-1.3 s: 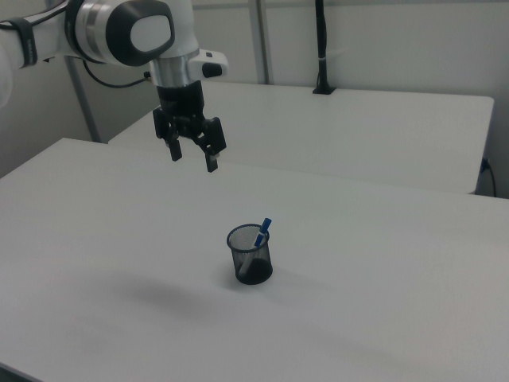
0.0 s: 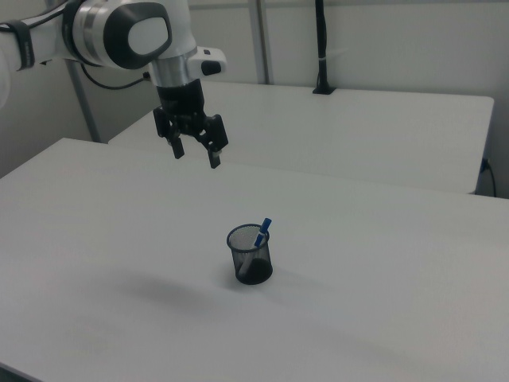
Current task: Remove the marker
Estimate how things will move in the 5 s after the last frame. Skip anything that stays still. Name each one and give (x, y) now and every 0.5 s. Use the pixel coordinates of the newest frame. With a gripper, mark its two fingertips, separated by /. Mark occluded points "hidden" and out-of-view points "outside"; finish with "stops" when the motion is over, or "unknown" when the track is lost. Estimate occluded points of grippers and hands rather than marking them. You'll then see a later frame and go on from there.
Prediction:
blue and white marker: (254, 247) (254, 247) (254, 247) (254, 247) (254, 247) (254, 247) (254, 247) (255, 249) (253, 242) (243, 196) (219, 186)
gripper: (216, 166)/(183, 158) (246, 187)/(219, 178) (276, 211)/(254, 202) (280, 225)/(266, 216) (275, 222)/(266, 216) (274, 222)/(268, 217) (276, 223)/(266, 216) (274, 231)/(265, 225) (271, 230)/(267, 227) (267, 180)/(263, 177) (222, 151)/(217, 148)

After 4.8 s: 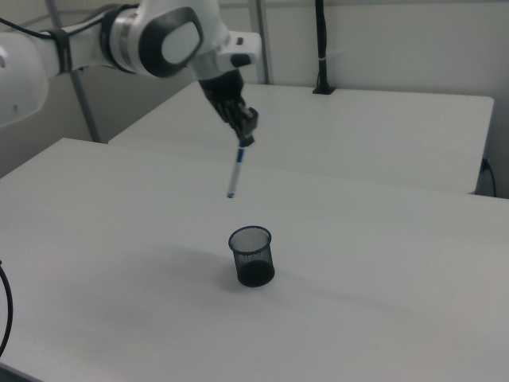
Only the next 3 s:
blue and white marker: (237, 168) (190, 215) (153, 254) (153, 263) (153, 271) stops
gripper: (250, 144)/(245, 141) (182, 180)/(178, 178) (166, 235)/(161, 234) (160, 253)/(151, 251) (166, 234)/(154, 231) (191, 179)/(161, 170) (205, 166)/(173, 155)

